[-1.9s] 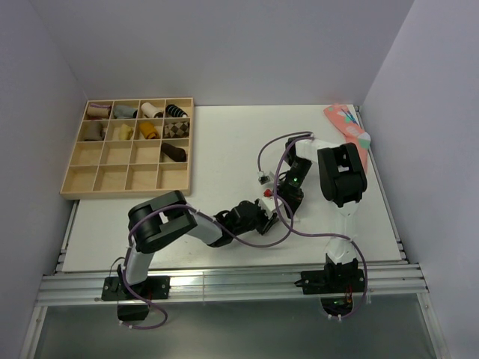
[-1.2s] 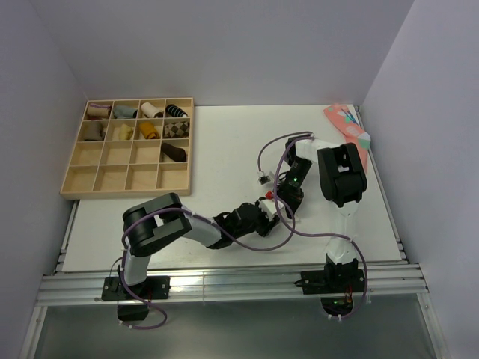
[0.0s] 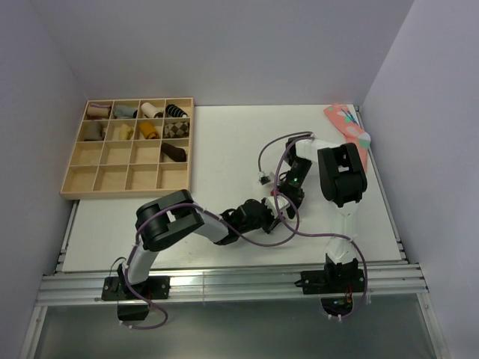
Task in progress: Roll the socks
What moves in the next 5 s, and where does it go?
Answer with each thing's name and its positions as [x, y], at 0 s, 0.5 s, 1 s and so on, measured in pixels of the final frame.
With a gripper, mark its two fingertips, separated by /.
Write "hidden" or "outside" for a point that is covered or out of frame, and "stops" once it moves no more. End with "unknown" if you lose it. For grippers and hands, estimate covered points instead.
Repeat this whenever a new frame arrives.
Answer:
white sock: [279, 205] [278, 204] [276, 204] [273, 205] [270, 204] [268, 204] stops
robot's left gripper: [282, 215]/[284, 218] [283, 216]/[285, 218] [280, 218]/[281, 219] [274, 221]/[276, 221] [273, 222]/[274, 221] [271, 222]/[273, 221] [270, 223]/[271, 222] [263, 219]/[267, 218] [247, 214]/[253, 214] [252, 214]/[260, 218] [265, 214]/[273, 222]
robot's right gripper: [291, 218]/[291, 217] [286, 208]/[288, 203] [292, 194]/[295, 188] [293, 207]/[293, 198] [285, 225]/[283, 215] [281, 226]/[278, 217] [277, 222]/[276, 219] [275, 222]/[274, 220] [275, 224]/[275, 223] [281, 220]/[281, 220] [282, 220]/[282, 219]

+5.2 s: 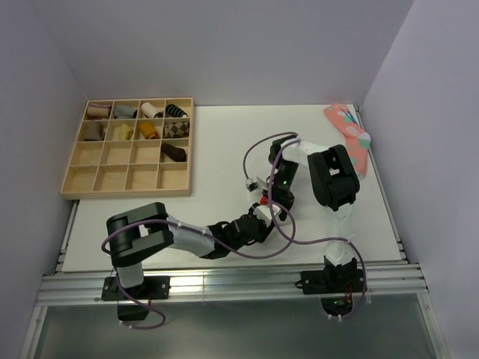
white sock: [266, 205] [266, 205] [266, 205] [266, 206] [268, 209] stops
robot's left gripper: [266, 216]/[274, 224] [267, 217]/[274, 226] [268, 218]/[275, 226] [267, 217]/[274, 225] [271, 221]/[273, 222] [274, 226]/[276, 227] [277, 224]/[278, 224] [274, 224]/[275, 224] [271, 225]/[273, 225] stops
robot's right gripper: [282, 220]/[282, 219] [282, 220]/[282, 220] [281, 220]/[281, 220] [276, 216]/[276, 215] [268, 207]/[268, 202] [282, 187]/[284, 180] [293, 211]/[293, 199] [292, 226]/[290, 212] [288, 217]/[287, 202] [286, 229]/[282, 214] [285, 233]/[281, 219]

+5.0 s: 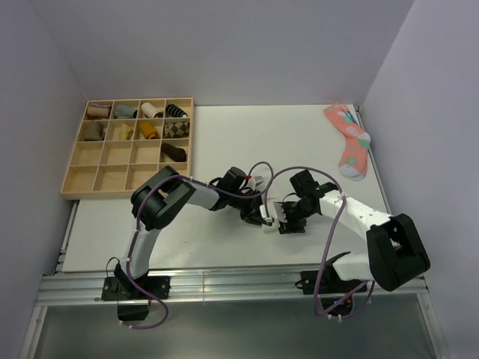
white sock: [272, 210] [270, 209] [269, 209] [275, 213] [278, 213] [282, 214] [287, 216] stops
robot's left gripper: [269, 226]/[271, 225] [268, 226]/[269, 225] [263, 222]/[264, 220] [259, 216]/[263, 216] [269, 220]/[274, 225] [279, 222]/[284, 228] [287, 222]/[287, 222] [290, 229]/[290, 229] stops
robot's right gripper: [285, 233]/[281, 219] [279, 223]/[277, 218] [279, 222]/[278, 219] [287, 226]/[286, 223] [289, 224]/[289, 222] [291, 224]/[291, 222] [295, 224]/[295, 220] [295, 200]/[297, 190] [303, 213]/[305, 200] [305, 228]/[304, 213] [302, 232]/[299, 217]

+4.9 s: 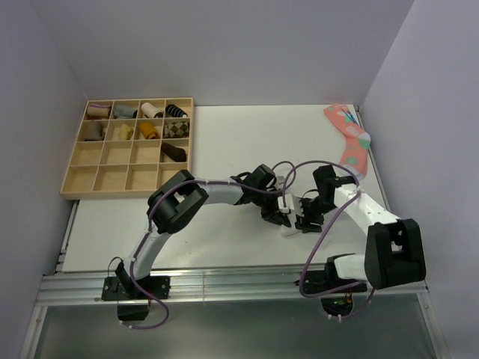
white sock: [291, 215] [290, 215] [288, 212] [288, 212] [288, 212] [289, 212] [292, 211] [296, 210] [298, 208] stops
robot's left gripper: [289, 227]/[289, 227] [288, 225]/[288, 225] [279, 221]/[283, 219] [271, 218]/[278, 219] [276, 212]/[283, 217] [286, 217]/[293, 224] [291, 218]/[293, 220] [291, 217]/[294, 219] [292, 215]/[294, 217] stops
robot's right gripper: [302, 232]/[299, 217] [301, 228]/[299, 223] [300, 226]/[300, 222] [301, 224]/[300, 222] [301, 224]/[301, 222] [301, 224]/[301, 222] [302, 225]/[302, 222] [302, 217]/[303, 211] [308, 203]/[311, 196] [310, 210]/[311, 200] [309, 219]/[309, 205]

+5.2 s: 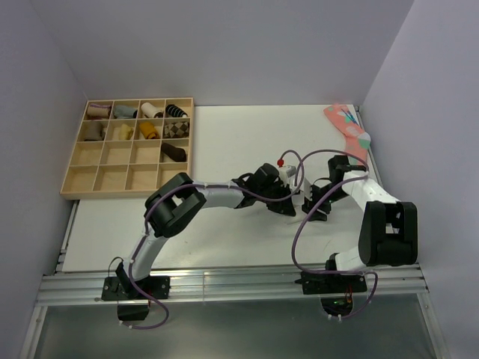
white sock: [298, 206] [294, 206] [290, 206] [288, 205] [285, 204] [282, 203] [280, 201] [279, 199] [278, 187] [275, 169] [272, 163]
robot's left gripper: [292, 214]/[294, 215] [291, 214]/[293, 215] [290, 213]/[291, 213] [288, 213]/[290, 214] [288, 213]/[289, 213] [281, 209]/[284, 209] [272, 201]/[276, 200] [259, 198]/[265, 196] [278, 206]/[284, 199] [274, 189]/[278, 180] [276, 172]/[279, 163]
robot's right gripper: [307, 220]/[307, 206] [303, 220]/[302, 205] [302, 221]/[301, 208] [300, 219]/[299, 207] [299, 214]/[299, 211] [296, 212]/[296, 211] [291, 207]/[291, 206] [292, 204]/[292, 203] [289, 190]/[290, 188] [286, 174]/[287, 173] [285, 171]/[286, 170]

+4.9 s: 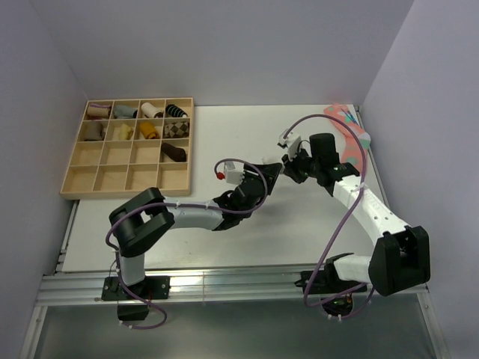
white sock: [272, 163] [272, 166] [273, 169] [275, 172] [271, 171] [263, 168] [203, 151] [157, 144] [150, 144] [148, 146] [147, 150]
robot's left gripper: [277, 173]/[279, 164] [276, 169]/[278, 160] [277, 171]/[280, 163] [279, 171]/[281, 165] [279, 171]/[282, 166] [260, 163]/[262, 159] [171, 134]/[172, 130] [152, 142]/[153, 138] [148, 141]/[149, 136] [146, 146]/[147, 142] [143, 148]/[145, 143]
robot's right gripper: [285, 171]/[286, 170] [283, 172]/[285, 170] [283, 178]/[285, 176] [284, 181]/[285, 179] [284, 183]/[285, 179] [280, 178]/[286, 168] [286, 175]/[293, 165] [289, 175]/[296, 166] [290, 176]/[296, 167] stops

